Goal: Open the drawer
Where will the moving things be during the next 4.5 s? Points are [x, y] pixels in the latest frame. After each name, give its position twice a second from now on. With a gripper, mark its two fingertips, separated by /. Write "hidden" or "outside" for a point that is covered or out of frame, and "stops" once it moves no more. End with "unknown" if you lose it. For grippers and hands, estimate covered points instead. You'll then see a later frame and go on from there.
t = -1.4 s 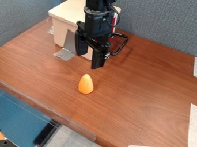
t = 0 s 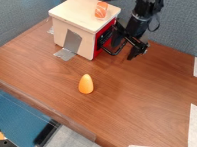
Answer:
wooden drawer with red front: [92, 32] [92, 32] [92, 32] [92, 32] [92, 32] [92, 32] [94, 33] [103, 37] [115, 42] [133, 47]
black robot gripper: [114, 47]/[129, 59] [121, 49]/[135, 64] [121, 51]/[135, 65] [114, 47]/[129, 60] [104, 41]/[120, 53] [107, 49]/[116, 58] [111, 54]/[116, 60] [122, 60]/[126, 65] [135, 67]/[139, 72] [151, 72]/[157, 79]

